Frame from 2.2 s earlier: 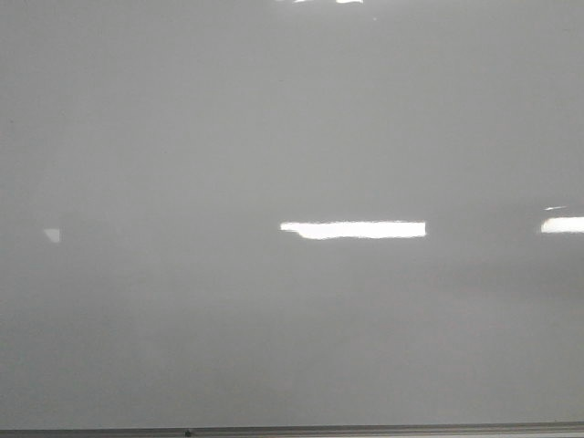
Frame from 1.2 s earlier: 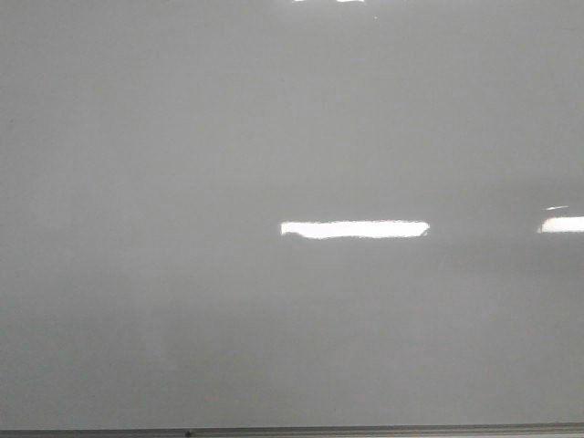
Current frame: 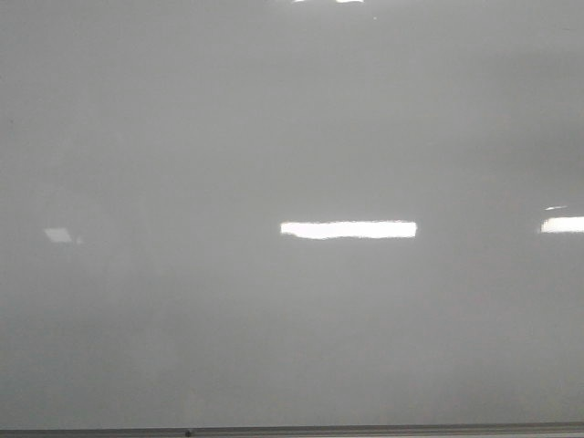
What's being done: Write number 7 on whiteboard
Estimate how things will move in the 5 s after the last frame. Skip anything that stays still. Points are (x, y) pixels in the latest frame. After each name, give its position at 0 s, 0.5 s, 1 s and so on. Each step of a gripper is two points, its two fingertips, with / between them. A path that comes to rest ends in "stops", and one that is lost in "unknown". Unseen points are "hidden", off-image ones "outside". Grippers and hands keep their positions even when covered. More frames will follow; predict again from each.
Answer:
white marker with red attachment: hidden hidden hidden hidden hidden hidden (1, 9) (105, 36) (221, 78) (230, 81) (240, 75)
left gripper: outside outside outside outside outside outside outside (83, 106)/(80, 72) (178, 171)/(182, 128) (186, 174)/(191, 130) (197, 167)/(201, 124)
right gripper: outside outside outside outside outside outside outside outside (538, 23)/(511, 0) (342, 54)/(301, 18) (336, 31)/(301, 2)

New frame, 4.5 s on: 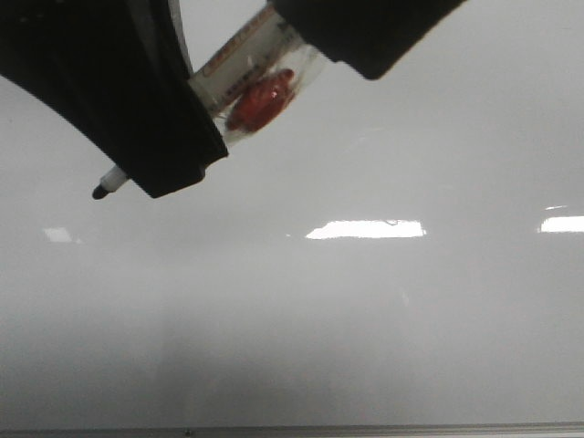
white marker with red attachment: (230, 81) (240, 75) (253, 73) (415, 57) (376, 27) (341, 26) (330, 53) (362, 98) (350, 137) (354, 43) (361, 2)
left gripper: (186, 174)/(191, 130) (197, 168)/(201, 124) (191, 131)/(189, 101) outside outside outside outside outside outside (135, 29)/(114, 14) (270, 73)/(243, 42)
right gripper: (342, 55)/(301, 18) (336, 31)/(301, 2) (345, 36)/(307, 5) (498, 33)/(468, 5) (428, 24)/(413, 2) (376, 18)/(364, 4) (357, 45)/(345, 26) (392, 88)/(377, 68) (380, 162)/(361, 144) outside outside

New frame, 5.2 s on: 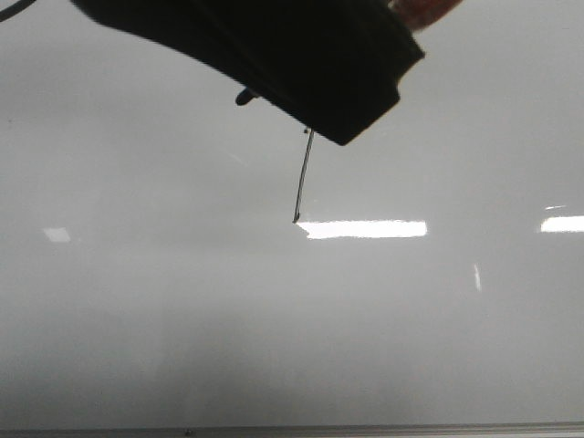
white marker with red attachment: (365, 3) (355, 11) (278, 42) hidden hidden hidden hidden hidden hidden hidden hidden
left gripper: (374, 108)/(342, 64) (338, 91)/(319, 57) (249, 109)/(242, 78) outside outside outside outside outside outside outside outside

